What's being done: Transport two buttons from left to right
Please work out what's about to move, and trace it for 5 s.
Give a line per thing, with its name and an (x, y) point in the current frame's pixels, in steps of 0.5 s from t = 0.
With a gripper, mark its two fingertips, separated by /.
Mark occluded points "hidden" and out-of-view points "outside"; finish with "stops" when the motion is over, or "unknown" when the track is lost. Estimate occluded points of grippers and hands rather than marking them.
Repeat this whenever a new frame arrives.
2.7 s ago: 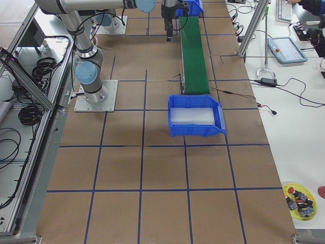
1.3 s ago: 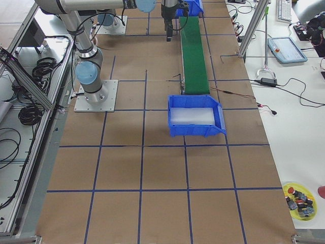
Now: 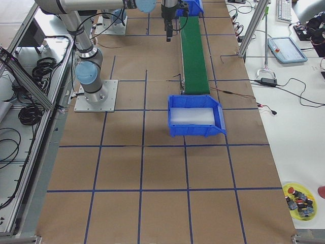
robot's left gripper: outside outside outside/(173, 0) (174, 0)/(174, 6) (174, 3)/(174, 8) (174, 5)/(174, 7) outside/(178, 0) outside outside outside/(189, 1) (191, 13)/(191, 16)

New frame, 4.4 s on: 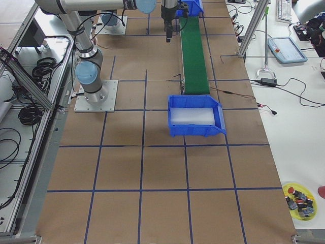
yellow push button: hidden hidden (190, 23) (191, 24) (191, 26) (191, 28) (191, 30) (191, 32) (192, 34) (192, 36) (192, 38)
robot's left gripper: outside (190, 11)/(191, 14) (190, 21)/(191, 24) (190, 23)/(190, 27) (194, 14)/(194, 21) (197, 1)/(197, 7) outside outside outside outside outside

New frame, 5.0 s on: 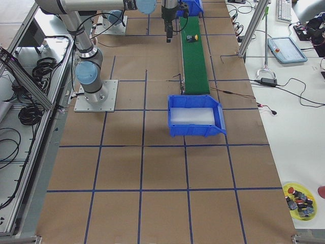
yellow push button: (192, 38) (192, 40) (192, 42) (193, 44) (193, 46) (193, 48) (193, 50) (194, 53) (194, 55) (195, 58) (195, 60)
robot's left gripper: outside/(187, 0) outside/(187, 5) (186, 0)/(186, 6) (186, 2)/(186, 7) (186, 4)/(187, 6) outside/(188, 2) outside outside outside (193, 4)/(193, 6) (193, 16)/(193, 19)
robot's right gripper: (167, 32)/(168, 42) (167, 32)/(169, 42) (167, 32)/(169, 42) (167, 33)/(169, 43) (167, 33)/(169, 44) (168, 34)/(170, 44) (177, 40)/(179, 51) (188, 42)/(190, 52) (189, 44)/(191, 54) stops

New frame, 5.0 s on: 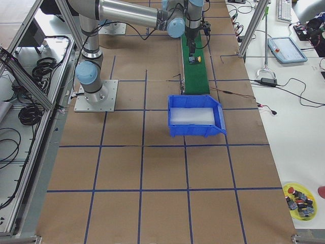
yellow push button: (195, 60) (195, 62) (195, 64) (196, 67) (196, 69) (196, 72) (196, 74) (197, 77) (200, 78) (200, 79) (195, 90)
robot's left gripper: (193, 17)/(193, 19) (192, 21)/(192, 24) (192, 20)/(193, 24) (193, 9)/(194, 16) outside/(191, 4) outside outside outside stops
robot's right gripper: (188, 46)/(190, 56) (188, 47)/(190, 57) (187, 47)/(189, 57) (192, 51)/(194, 61) (197, 57)/(198, 68) (197, 56)/(198, 67) (196, 65)/(198, 75) (195, 72)/(196, 81) (199, 79)/(200, 84) (201, 74)/(201, 79) (193, 90)/(194, 96)

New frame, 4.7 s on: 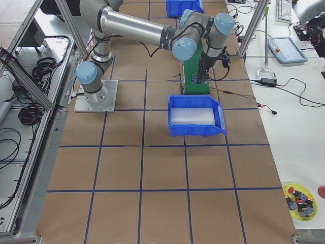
yellow push button: (199, 79) (193, 99) (188, 108) (184, 115) stops
red push button: hidden (192, 42) (193, 44) (193, 46) hidden hidden hidden (194, 55) (195, 57) (195, 59) (195, 62)
robot's right gripper: (198, 79)/(199, 84) (191, 98)/(193, 104) (187, 111)/(188, 116) (182, 115)/(183, 121) (182, 111)/(185, 123) (191, 104)/(195, 117) (203, 78)/(206, 90) (201, 49)/(203, 59) (194, 41)/(196, 52) (191, 51)/(193, 61) (198, 55)/(199, 65)

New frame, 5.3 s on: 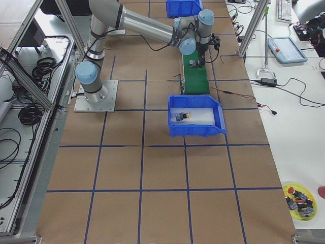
red push button: (196, 64) (196, 66) (196, 68) (196, 71) (199, 73) (202, 75) (204, 95) (205, 111) (203, 114) (202, 116) (201, 118)
robot's right gripper: (199, 57)/(201, 67) (198, 60)/(199, 70) (197, 63)/(198, 73) (197, 68)/(197, 76) (199, 74)/(199, 78) (204, 76)/(204, 80) (208, 98)/(209, 104) (206, 111)/(208, 116) (205, 116)/(206, 121) (205, 117)/(206, 122) (201, 116)/(203, 123)

